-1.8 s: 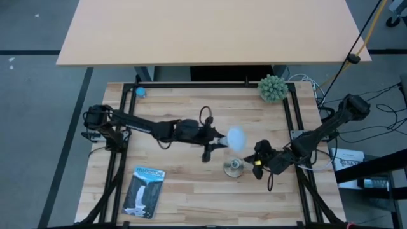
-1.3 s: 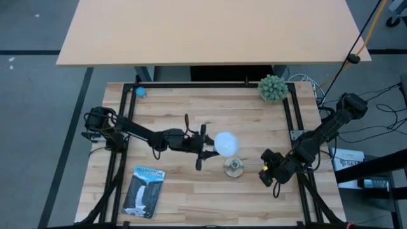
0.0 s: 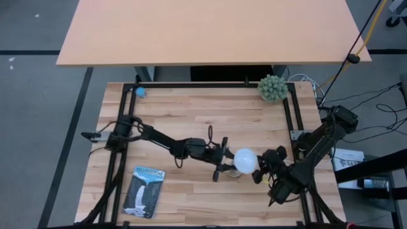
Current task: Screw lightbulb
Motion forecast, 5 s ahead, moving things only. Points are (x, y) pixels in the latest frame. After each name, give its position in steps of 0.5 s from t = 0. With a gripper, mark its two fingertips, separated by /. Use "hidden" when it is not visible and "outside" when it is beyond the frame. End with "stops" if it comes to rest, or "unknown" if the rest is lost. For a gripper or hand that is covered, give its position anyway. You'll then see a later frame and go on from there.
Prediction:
white light bulb: (245, 161) (247, 158) (248, 155) (249, 152) (245, 149) (234, 141) (219, 140) (197, 126) (196, 128) (215, 131) (235, 134)
round metal lamp socket with white cord: (233, 167) (233, 167) (233, 167) (233, 167) (233, 167) (233, 167) (223, 162) (209, 147) (230, 149) (232, 150) (234, 150)
robot's left gripper: (243, 161)/(242, 168) (245, 160)/(244, 167) (245, 159)/(244, 165) (246, 156)/(245, 162) (246, 154)/(245, 160) (233, 145)/(233, 150) (216, 143)/(216, 149) (196, 132)/(197, 137) (197, 135)/(197, 140) (217, 144)/(218, 150) (233, 146)/(233, 152)
robot's right gripper: (254, 156)/(254, 156) (261, 166)/(261, 166) (258, 160)/(258, 160) (254, 160)/(255, 159) (251, 167)/(255, 163) (240, 173)/(243, 169) (225, 164)/(228, 160) (205, 152)/(207, 147) (218, 152)/(221, 148) (246, 156)/(249, 151) (256, 147)/(258, 144)

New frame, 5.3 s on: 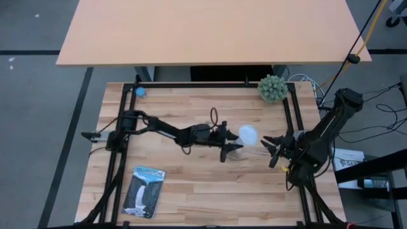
white light bulb: (247, 136) (248, 140) (247, 141) (245, 140) (246, 141) (243, 142) (243, 143) (243, 143) (239, 144) (238, 141) (233, 142)
robot's left gripper: (244, 140)/(244, 145) (247, 143)/(247, 148) (247, 148)/(246, 154) (247, 150)/(246, 156) (247, 151)/(246, 157) (247, 150)/(245, 159) (243, 150)/(239, 159) (232, 139)/(231, 148) (225, 137)/(227, 149) stops
robot's right gripper: (262, 140)/(264, 137) (254, 155)/(255, 153) (245, 155)/(247, 149) (242, 150)/(245, 143) (240, 147)/(244, 138) (238, 148)/(241, 141) (240, 150)/(242, 142) (240, 151)/(243, 144) (236, 151)/(239, 145) (235, 148)/(239, 141) (229, 149)/(233, 143)

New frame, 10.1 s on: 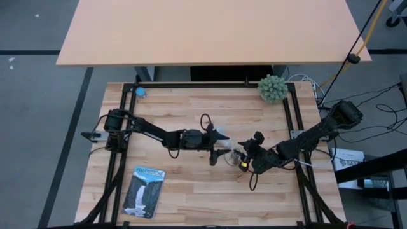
white light bulb: (225, 139) (218, 143) (212, 147) (211, 151) (211, 149) (220, 139) (241, 137) (239, 142) stops
robot's left gripper: (229, 139)/(231, 151) (224, 134)/(226, 146) (197, 129)/(200, 140) (196, 128)/(199, 139) (196, 128)/(199, 139) (196, 127)/(199, 138) (196, 127)/(199, 138) (212, 139)/(213, 151) (229, 139)/(229, 150) (233, 140)/(231, 151) (233, 139)/(231, 150)
robot's right gripper: (234, 149)/(238, 143) (228, 144)/(231, 138) (217, 146)/(220, 139) (214, 156)/(215, 148) (213, 154)/(214, 148) (223, 141)/(224, 135) (239, 144)/(242, 139) (235, 147)/(237, 142) (233, 151)/(235, 146) stops

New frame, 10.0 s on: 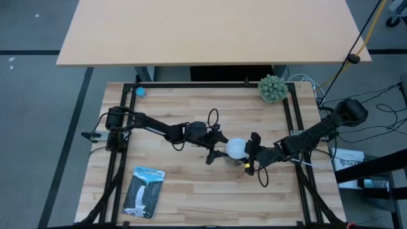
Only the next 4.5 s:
robot's right gripper: (235, 157)/(237, 149) (237, 158)/(239, 151) (238, 160)/(240, 153) (242, 160)/(244, 153) (242, 161)/(244, 156) (255, 156)/(255, 155) (253, 139)/(253, 139) (247, 136)/(247, 136) (255, 133)/(255, 133) (252, 134)/(252, 134)

